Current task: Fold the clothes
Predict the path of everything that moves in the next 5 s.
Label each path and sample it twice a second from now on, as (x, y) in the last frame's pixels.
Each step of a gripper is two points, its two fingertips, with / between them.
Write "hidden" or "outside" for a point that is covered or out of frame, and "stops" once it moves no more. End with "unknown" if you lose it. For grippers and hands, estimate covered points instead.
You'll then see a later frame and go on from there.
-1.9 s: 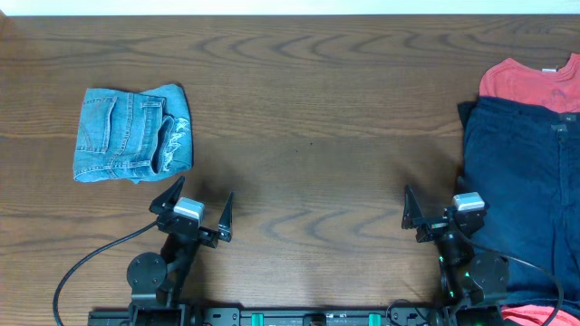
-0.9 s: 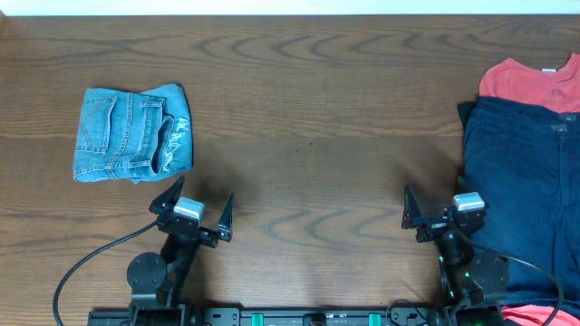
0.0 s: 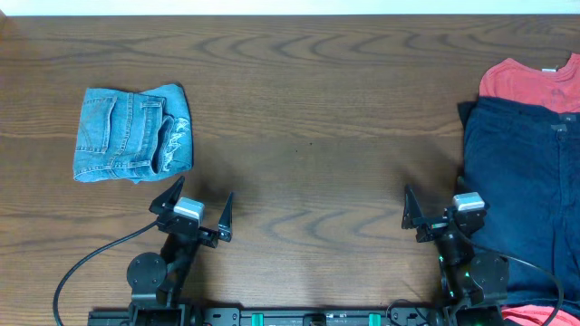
navy blue shorts: (530, 197) (530, 197) (530, 197) (530, 197) (530, 197) (530, 197) (530, 197) (515, 184) (440, 145) (407, 147) (403, 150)
robot's left gripper: (185, 180)/(232, 196) (198, 183)/(242, 202) (187, 171)/(234, 189) (198, 154)/(240, 156) (200, 158)/(242, 158) (200, 158)/(242, 158) (200, 159)/(242, 158) (200, 158)/(242, 158) (188, 137)/(234, 141) (160, 126)/(213, 129) (248, 106)/(289, 116)
robot's right gripper: (408, 187)/(455, 178) (398, 190)/(441, 176) (399, 183)/(445, 167) (387, 137)/(430, 134) (462, 85)/(493, 103) (468, 116)/(480, 123) (488, 106)/(488, 106) (492, 78)/(492, 78) (377, 24)/(381, 24) (321, 63)/(357, 55) (379, 91)/(421, 87)

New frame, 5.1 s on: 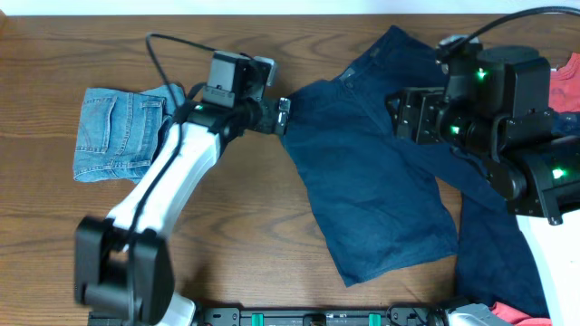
navy blue shorts: (403, 150) (402, 150) (376, 150) (297, 149) (297, 149) (299, 149) (300, 149) (300, 149) (300, 149) (309, 144) (323, 137)
folded light blue jeans: (133, 133) (133, 133) (128, 134) (108, 139) stops
robot's left gripper: (256, 100)/(293, 110) (269, 112)/(295, 118) (246, 124)/(247, 124) (168, 147)/(176, 144) (161, 131)/(184, 122) (191, 140)/(210, 135) (199, 137)/(228, 133) stops
robot's right gripper: (388, 99)/(430, 98) (396, 118)/(439, 119) (400, 125)/(444, 126) (401, 134)/(441, 141) (422, 127)/(436, 134) (414, 125)/(414, 125) (432, 83)/(433, 84) (431, 79)/(455, 92) (428, 101)/(452, 114) (434, 91)/(434, 91) (443, 36)/(465, 53)

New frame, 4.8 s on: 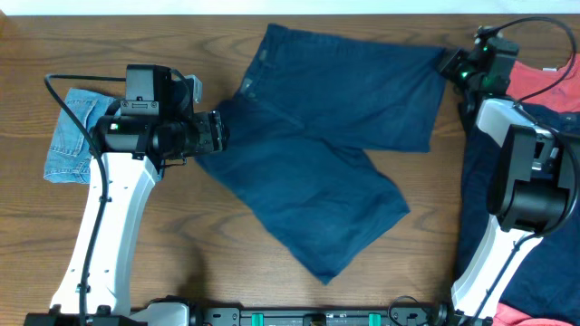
navy blue shorts: (322, 137) (325, 137) (325, 138) (325, 138) (348, 137) (348, 137) (324, 148) (300, 159) (317, 143) (324, 136) (324, 136)
robot's left gripper: (198, 136)/(228, 132) (190, 136)/(225, 132) (180, 146)/(216, 142) (177, 148)/(219, 144) (172, 147)/(215, 143) (195, 165)/(229, 163) (215, 173)/(216, 173) (171, 189)/(172, 188) (173, 190)/(180, 187) (189, 190)/(202, 183) (191, 197)/(208, 190)
robot's right gripper: (447, 49)/(447, 49) (439, 45)/(458, 66) (394, 135)/(424, 151) (391, 193)/(409, 198) (432, 175)/(436, 177) (417, 137)/(442, 148) (397, 145)/(421, 154) (382, 189)/(397, 193) (406, 161)/(406, 161) (404, 138)/(424, 144) (406, 140)/(432, 146)

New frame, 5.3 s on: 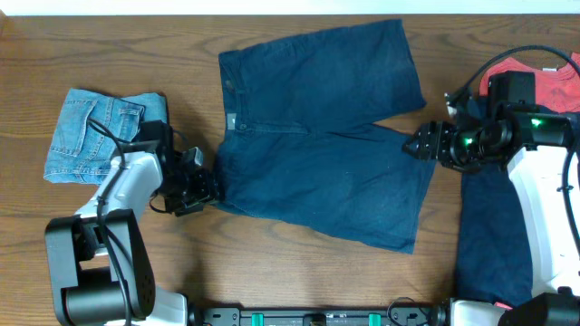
navy blue shorts: (324, 136) (322, 138) (322, 138) (319, 136) (309, 137) (303, 145) (305, 142) (303, 135) (299, 129) (296, 129) (295, 130)
robot's left gripper: (203, 206)/(223, 199) (210, 203)/(211, 203) (210, 204)/(210, 203) (212, 209)/(213, 209) (204, 216)/(205, 215) (207, 239)/(208, 238) (203, 199)/(204, 198) (195, 170)/(196, 170) (187, 150)/(188, 150) (167, 176)/(203, 157) (181, 193)/(214, 175)
robot's right gripper: (404, 147)/(431, 157) (396, 218)/(415, 232) (395, 256)/(407, 267) (401, 241)/(401, 241) (429, 193)/(429, 193) (448, 139)/(448, 139) (410, 81)/(410, 81) (374, 48)/(374, 48) (365, 30)/(365, 30) (362, 60)/(389, 74) (393, 99)/(420, 113)

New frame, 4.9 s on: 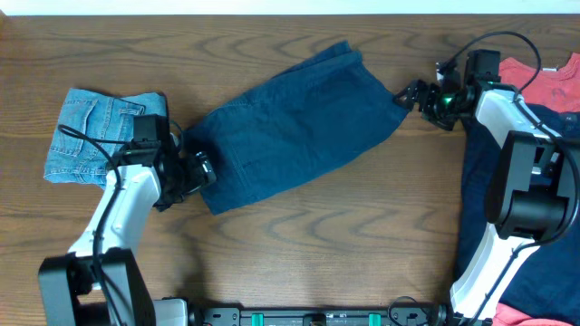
navy blue shorts: (295, 130) (295, 135) (300, 159) (300, 163) (300, 163) (300, 162) (301, 162) (301, 161) (305, 160) (309, 158) (313, 159)
robot's left gripper: (176, 194)/(211, 175) (209, 192)/(231, 182) (205, 196)/(207, 195) (181, 180)/(203, 168) (222, 180)/(229, 178) (224, 191)/(231, 189) (231, 175)/(235, 174) (228, 171)/(235, 170) (234, 164)/(242, 162) (232, 131)/(233, 131) (200, 120)/(208, 117)
robot's right gripper: (395, 98)/(421, 114) (390, 106)/(396, 107) (411, 173)/(414, 174) (402, 120)/(428, 127) (381, 115)/(381, 115) (384, 101)/(388, 103) (382, 117)/(393, 119) (392, 96)/(392, 96) (392, 99)/(400, 102) (381, 167)/(382, 167) (399, 188)/(399, 188)

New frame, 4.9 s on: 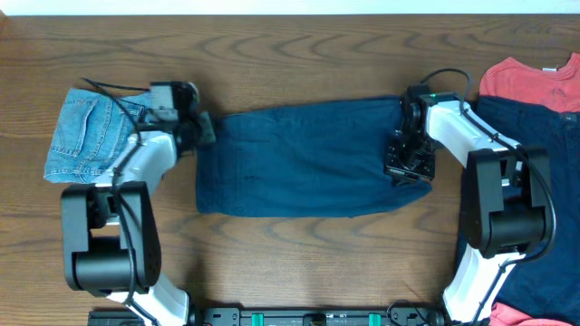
navy blue shorts: (313, 158) (314, 161) (314, 164) (313, 165) (312, 165) (312, 165) (323, 166) (326, 166) (327, 165) (330, 166) (334, 167)
robot's left gripper: (204, 128)/(209, 127) (224, 132)/(234, 130) (253, 190)/(254, 190) (245, 190)/(247, 189) (244, 152)/(254, 150) (248, 118)/(254, 118) (223, 125)/(236, 124) (211, 165)/(224, 162) (212, 201)/(219, 200) (188, 176)/(217, 166) (209, 172)/(241, 163)
robot's right gripper: (395, 185)/(395, 185) (385, 143)/(386, 143) (347, 130)/(347, 130) (405, 105)/(405, 105) (398, 105)/(399, 105) (392, 129)/(392, 129) (422, 139)/(422, 139) (411, 146)/(412, 147) (404, 190)/(407, 192) (406, 182)/(416, 187) (378, 182)/(385, 184)

